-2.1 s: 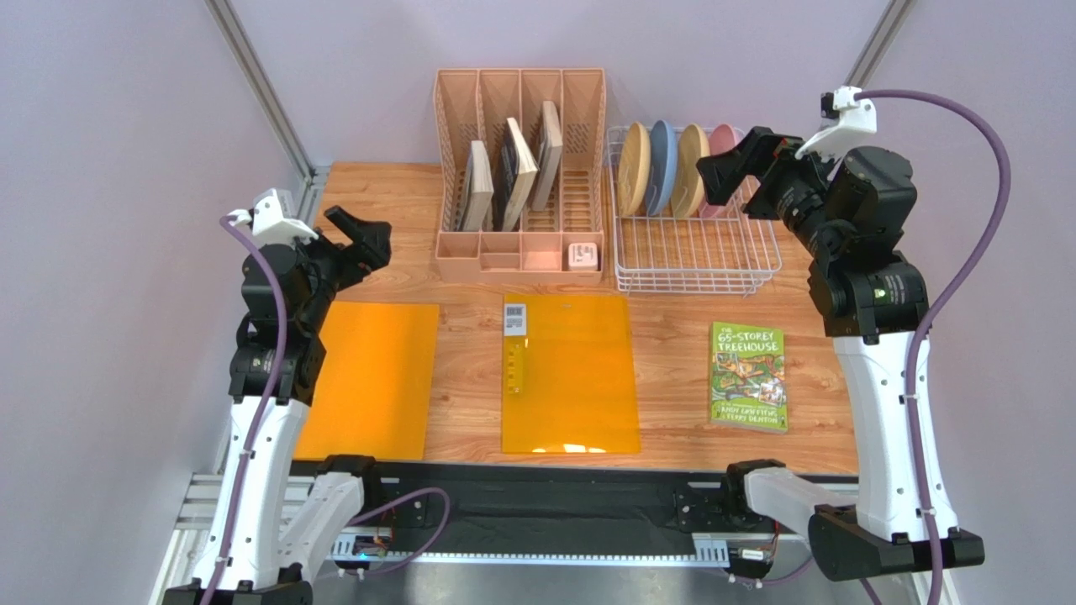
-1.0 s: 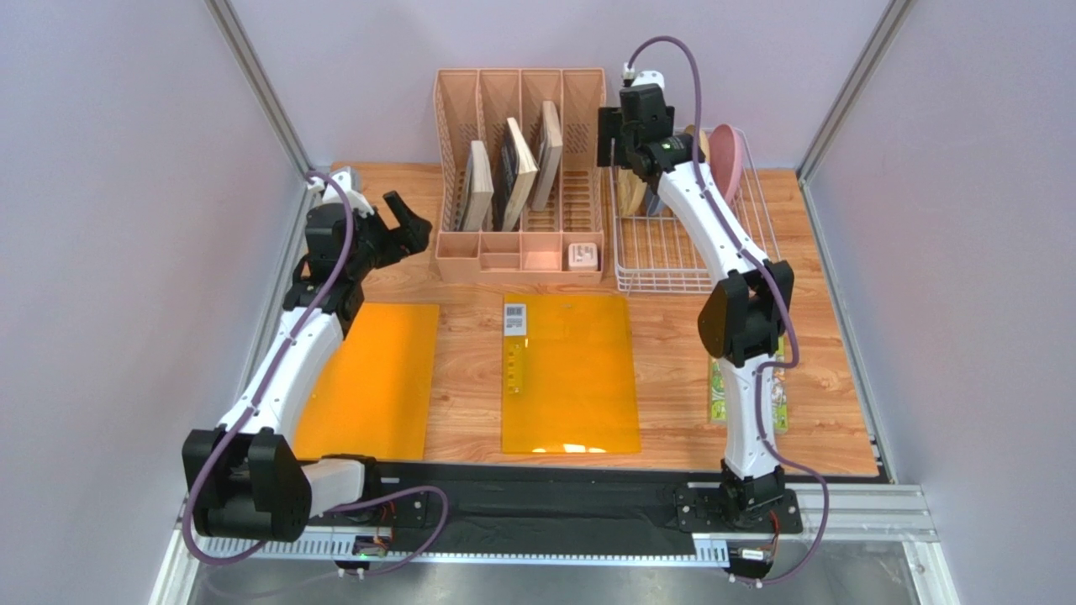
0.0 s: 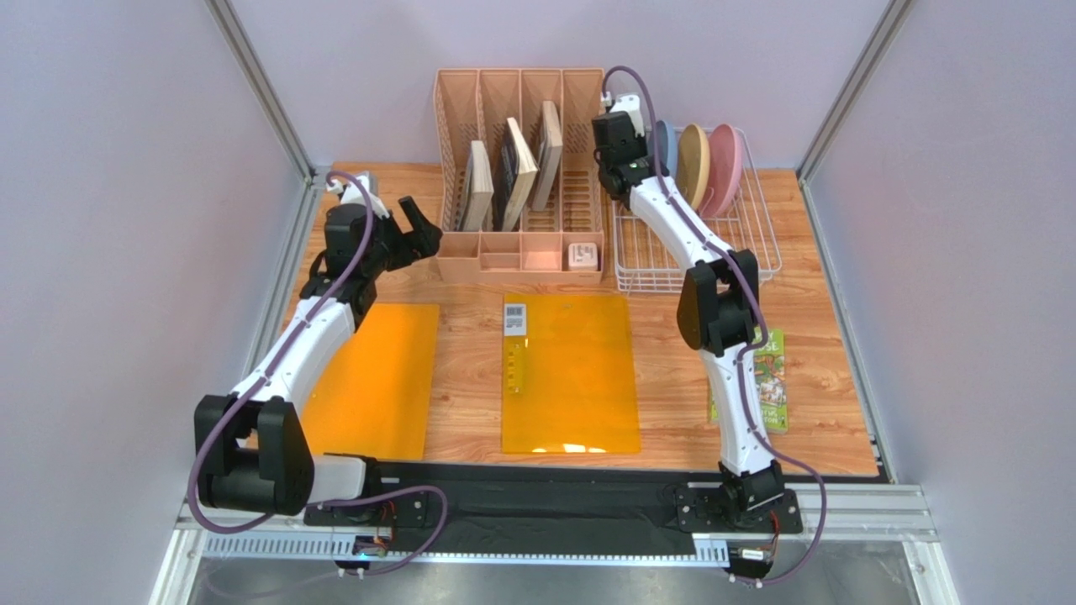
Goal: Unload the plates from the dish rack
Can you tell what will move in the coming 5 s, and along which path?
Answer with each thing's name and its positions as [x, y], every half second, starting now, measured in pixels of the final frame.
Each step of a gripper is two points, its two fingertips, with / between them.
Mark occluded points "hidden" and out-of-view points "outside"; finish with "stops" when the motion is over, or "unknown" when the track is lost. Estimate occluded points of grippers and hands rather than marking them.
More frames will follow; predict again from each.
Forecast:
yellow plate: hidden hidden [606, 168] [546, 225] [525, 223] [485, 221] [389, 196] [382, 238] [389, 238] stops
robot's left gripper: [400, 244]/[440, 231] [399, 250]/[439, 236] [425, 234]/[460, 225] [462, 230]/[483, 221] [489, 232]/[489, 231] [435, 229]/[435, 229] [346, 224]/[346, 224] [350, 263]/[350, 263] [360, 259]/[361, 258] [358, 277]/[368, 265] [356, 271]/[371, 255]
robot's right gripper: [639, 168]/[646, 167] [659, 142]/[665, 142] [647, 178]/[653, 178] [590, 221]/[594, 221] [573, 222]/[577, 222] [581, 217]/[624, 222] [667, 181]/[712, 195] [672, 167]/[715, 181] [666, 160]/[709, 171] [664, 161]/[705, 167] [654, 153]/[685, 154]

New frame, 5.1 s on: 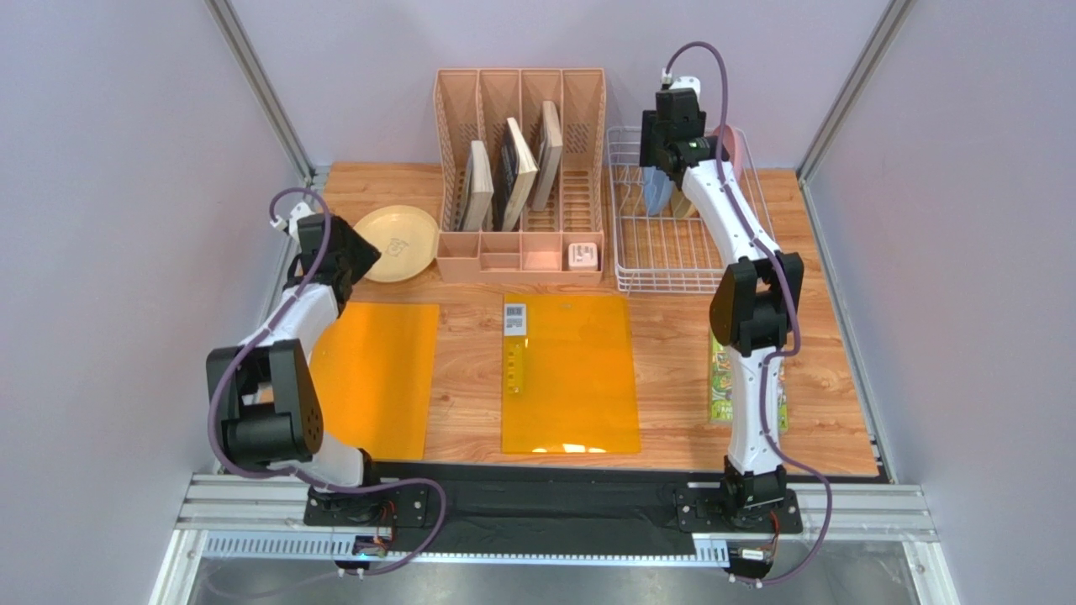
blue plate: [661, 168] [661, 168] [657, 164] [639, 145] [577, 204] [552, 221] [551, 226] [535, 233] [495, 222] [398, 190] [385, 223]
robot's left gripper: [359, 264]/[374, 249] [375, 245]/[393, 231] [376, 253]/[401, 234] [389, 250]/[422, 229] [433, 230]/[461, 219] [463, 231]/[492, 224] [454, 222]/[485, 216] [491, 233]/[495, 232] [470, 233]/[470, 233] [351, 204]/[351, 204] [353, 247]/[353, 247]
robot's right gripper: [657, 156]/[687, 157] [676, 169]/[678, 169] [672, 170]/[674, 170] [689, 153]/[693, 153] [627, 212]/[630, 212] [604, 225]/[606, 225] [601, 230]/[603, 231] [583, 240]/[585, 240] [576, 233]/[612, 237] [625, 218]/[662, 226] [636, 208]/[673, 217]

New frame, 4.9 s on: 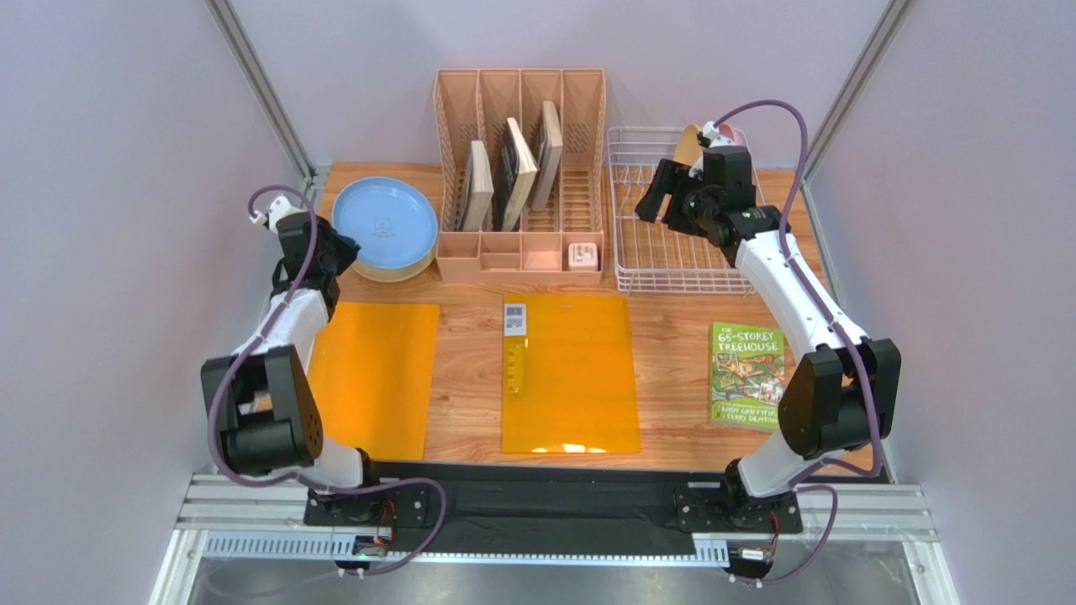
yellow plate: [689, 171] [689, 171] [689, 171] [689, 171] [689, 171] hidden [667, 138] [613, 172] [569, 212] [544, 225] [464, 199]
robot's left gripper: [349, 242]/[349, 242] [361, 241]/[361, 241] [361, 244]/[362, 243] [344, 260]/[370, 233] [394, 225]/[422, 207] [426, 230]/[458, 215] [432, 220]/[466, 207] [457, 207]/[485, 199] [486, 212]/[514, 209] [506, 224]/[506, 224] [417, 209]/[417, 209]
robot's right gripper: [636, 209]/[673, 219] [635, 199]/[672, 209] [645, 196]/[683, 205] [668, 180]/[708, 188] [685, 171]/[709, 174] [706, 178]/[709, 178] [706, 165]/[709, 165] [655, 198]/[658, 198] [611, 233]/[613, 233] [593, 240]/[606, 242] [626, 221]/[662, 230]

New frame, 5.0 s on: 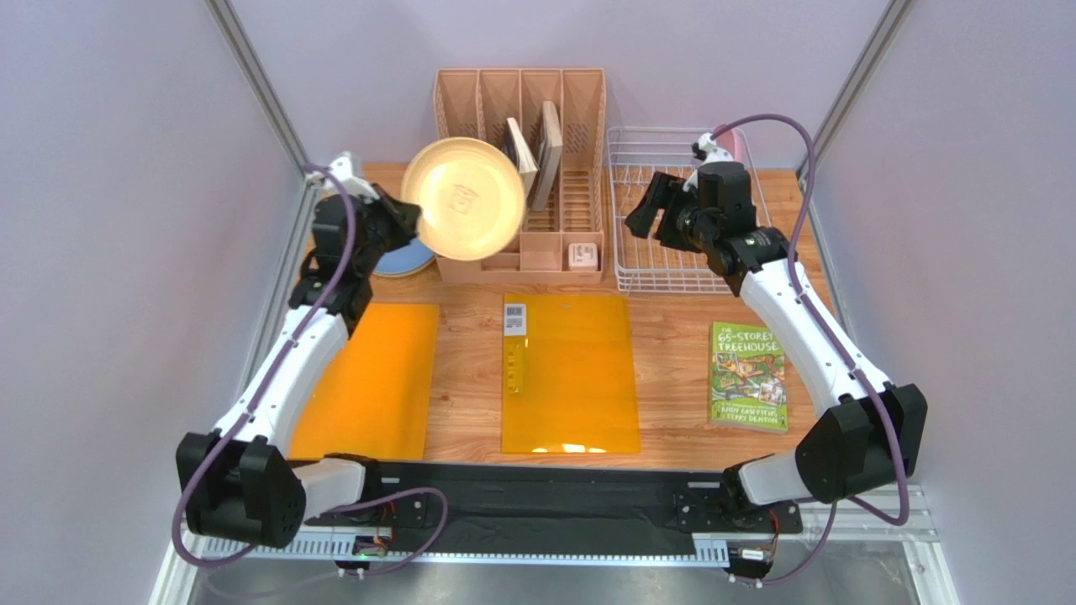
yellow plate: [462, 198] [395, 210] [388, 214] [392, 229] stops
pink plate: [720, 171] [720, 171] [720, 171] hidden [720, 171] [720, 171] hidden hidden [673, 171] [588, 232] [578, 235]
robot's left gripper: [417, 209]/[417, 209] [356, 233]/[356, 233] [355, 236]/[355, 236] [357, 250]/[364, 242] [351, 256]/[370, 235] [376, 246]/[397, 226] [398, 243]/[420, 226] [399, 245]/[429, 223] [447, 226]/[474, 212] [482, 237]/[510, 226] [519, 232]/[535, 228]
robot's right gripper: [626, 221]/[662, 230] [636, 214]/[672, 224] [644, 208]/[679, 219] [658, 191]/[696, 202] [704, 171]/[743, 180] [730, 164]/[753, 169] [742, 172]/[744, 172] [767, 152]/[769, 153] [700, 203]/[703, 203] [632, 242]/[634, 243] [623, 244]/[624, 244]

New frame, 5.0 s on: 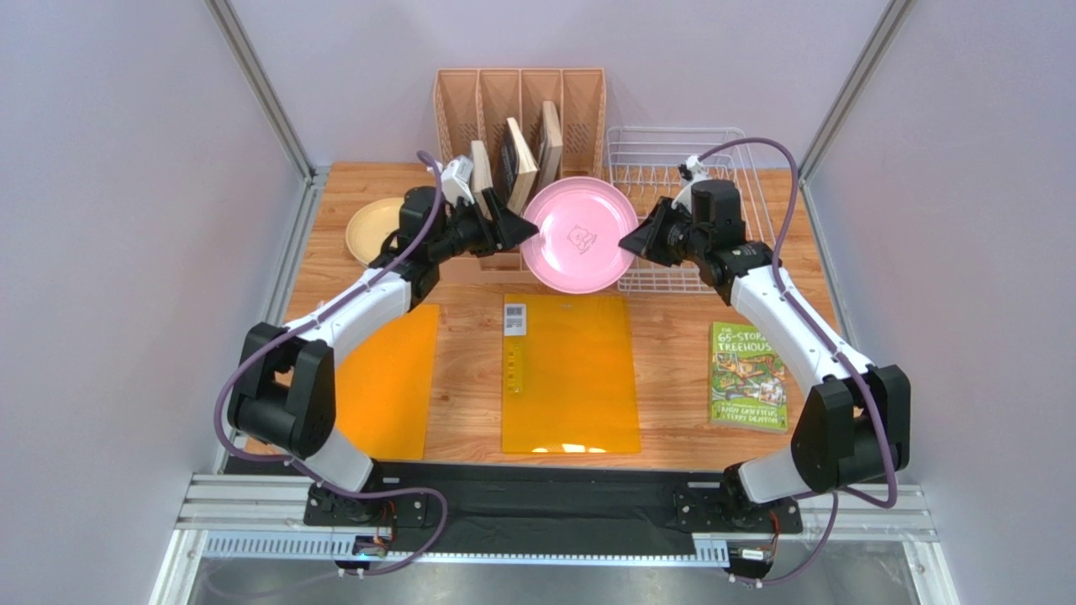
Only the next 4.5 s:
pink plate: [578, 235] [573, 237] [538, 226] [424, 202] [373, 200] [381, 209] [390, 215] [395, 222] stops
robot's left gripper: [516, 232]/[536, 228] [528, 234]/[528, 234] [485, 218]/[485, 218] [328, 211]/[328, 211] [326, 232]/[326, 232] [340, 237]/[340, 237] [353, 239]/[353, 239] [356, 250]/[377, 233] [372, 236]/[410, 215] [402, 254]/[448, 252]
robot's right gripper: [623, 244]/[625, 245] [615, 242]/[624, 245] [606, 233]/[634, 242] [637, 228]/[667, 239] [641, 231]/[675, 242] [640, 230]/[673, 241] [636, 231]/[670, 242] [637, 232]/[670, 243] [661, 235]/[699, 245] [691, 268]/[732, 278]

